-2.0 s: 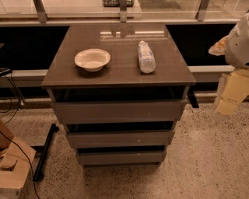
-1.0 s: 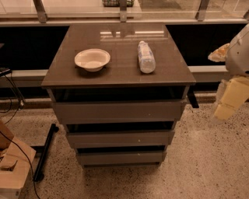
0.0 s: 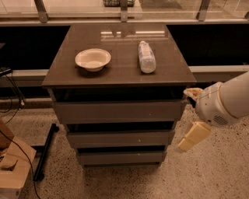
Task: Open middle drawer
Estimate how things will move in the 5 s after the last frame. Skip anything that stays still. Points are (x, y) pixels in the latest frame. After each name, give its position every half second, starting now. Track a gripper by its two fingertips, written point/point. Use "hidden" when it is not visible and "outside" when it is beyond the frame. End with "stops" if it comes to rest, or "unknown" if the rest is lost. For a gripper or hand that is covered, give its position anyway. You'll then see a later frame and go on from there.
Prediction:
gripper: (184, 92)/(177, 150) (176, 101)/(168, 155) (175, 104)/(164, 157) (168, 115)/(152, 164) (167, 122)/(147, 164) (163, 127)/(143, 164) (160, 130)/(140, 167) (156, 131)/(135, 164) (154, 129)/(133, 159) (153, 127)/(133, 154) (151, 125)/(133, 149)

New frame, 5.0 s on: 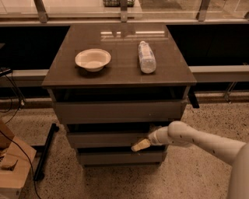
gray middle drawer: (120, 136) (120, 136) (120, 137) (120, 138) (120, 138) (120, 137) (120, 137) (120, 140) (120, 143) (121, 146) (121, 147)
gripper: (151, 125)/(133, 149) (148, 125)/(135, 142) (145, 127)/(137, 140) (143, 129)/(137, 140) (144, 128)/(135, 141) (148, 127)/(134, 148) (147, 126)/(135, 150) (146, 131)/(140, 148) (147, 139)/(142, 152) (148, 145)/(144, 161) (149, 148)/(144, 172)

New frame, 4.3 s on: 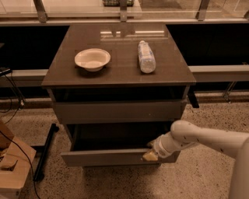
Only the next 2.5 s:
gray middle drawer: (121, 146) (121, 147) (121, 148) (121, 150) (121, 153) (121, 157)
gripper: (147, 145)/(144, 157) (148, 147)/(144, 168) (149, 149)/(144, 180) (150, 153)/(145, 188) (149, 160)/(146, 191) (148, 167)/(146, 194)

